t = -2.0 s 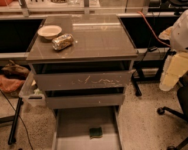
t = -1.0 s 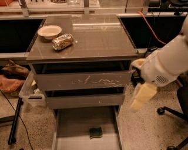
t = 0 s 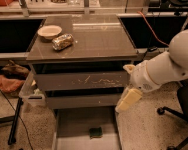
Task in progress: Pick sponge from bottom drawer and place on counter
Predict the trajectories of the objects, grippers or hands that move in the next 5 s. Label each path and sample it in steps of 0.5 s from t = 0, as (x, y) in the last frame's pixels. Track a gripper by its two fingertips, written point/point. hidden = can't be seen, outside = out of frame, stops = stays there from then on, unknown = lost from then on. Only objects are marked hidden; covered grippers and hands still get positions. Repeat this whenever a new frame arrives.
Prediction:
robot gripper with yellow fingers: (124, 67)/(117, 110) (118, 72)/(111, 111) (113, 78)/(104, 112) (111, 83)/(102, 115) (110, 88)/(100, 118) (107, 92)/(97, 122) (99, 98)/(88, 127) (93, 106)/(85, 133) (95, 107)/(86, 134) (97, 109)/(88, 135) (99, 110)/(90, 136)

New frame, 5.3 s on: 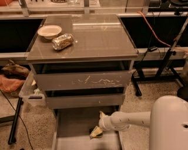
green and yellow sponge: (96, 133) (96, 133) (96, 133) (96, 133) (96, 133) (96, 133) (96, 132) (96, 130) (97, 125) (96, 124) (95, 123)
robot gripper with yellow fingers: (100, 112)/(91, 137) (100, 114)/(91, 137) (99, 116)/(92, 138) (99, 118)/(92, 139) (100, 120)/(92, 140) (98, 122)/(92, 140) (96, 125)/(92, 136) (96, 124)/(92, 134) (98, 120)/(94, 129) (97, 118)/(93, 129) (96, 117)/(92, 128)

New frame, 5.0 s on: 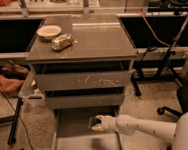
green and yellow sponge: (95, 123) (97, 120) (97, 112) (97, 110) (95, 103) (91, 95) (89, 90) (88, 84) (85, 74) (85, 71) (86, 54)
robot gripper with yellow fingers: (96, 117)/(92, 128) (98, 113)/(93, 125) (97, 105)/(93, 118) (98, 102)/(94, 116) (96, 95)/(92, 109) (90, 87)/(88, 102) (88, 81)/(86, 98) (86, 74)/(85, 92) (83, 64)/(83, 83) (83, 60)/(82, 79) (83, 44)/(84, 64)

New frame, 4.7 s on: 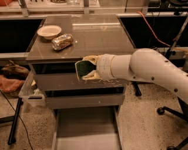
green and yellow sponge: (85, 69) (87, 46) (87, 31) (88, 26) (90, 30) (92, 33) (93, 35) (90, 37) (89, 40) (90, 42) (90, 42)
robot gripper with yellow fingers: (83, 59)/(82, 78) (85, 35)/(85, 56) (85, 20)/(86, 41) (85, 15)/(87, 35) (88, 20)/(88, 38) (90, 25)/(89, 41) (91, 26)/(89, 42) (89, 29)/(88, 44) (88, 32)/(87, 45) (88, 35)/(87, 47) (88, 35)/(87, 48)

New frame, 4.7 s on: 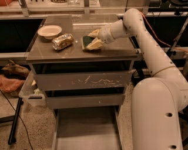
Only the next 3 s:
robot gripper with yellow fingers: (88, 35)/(87, 48) (88, 35)/(87, 48) (88, 35)/(87, 47) (89, 33)/(87, 49) (94, 27)/(89, 53) (103, 13)/(93, 45) (113, 0)/(97, 37)

